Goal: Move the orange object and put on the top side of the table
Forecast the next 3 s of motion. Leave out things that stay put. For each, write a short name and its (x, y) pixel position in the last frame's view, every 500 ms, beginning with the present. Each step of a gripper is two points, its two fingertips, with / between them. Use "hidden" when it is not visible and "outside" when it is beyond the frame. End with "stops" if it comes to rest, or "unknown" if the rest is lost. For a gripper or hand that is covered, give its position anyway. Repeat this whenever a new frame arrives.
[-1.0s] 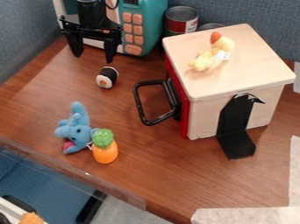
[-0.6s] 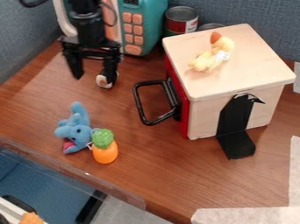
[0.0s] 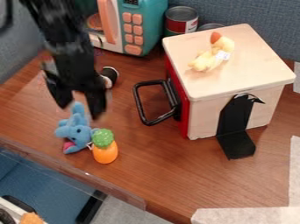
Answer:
orange toy pineapple: (105, 147) (105, 147) (105, 147) (105, 147) (87, 109) (65, 52) (66, 49)
black robot gripper: (64, 108)/(96, 119) (76, 141)/(106, 159) (81, 144)/(108, 161) (89, 145)/(110, 158) (71, 110)/(93, 117) (49, 57)/(73, 56) (54, 54)/(75, 53)

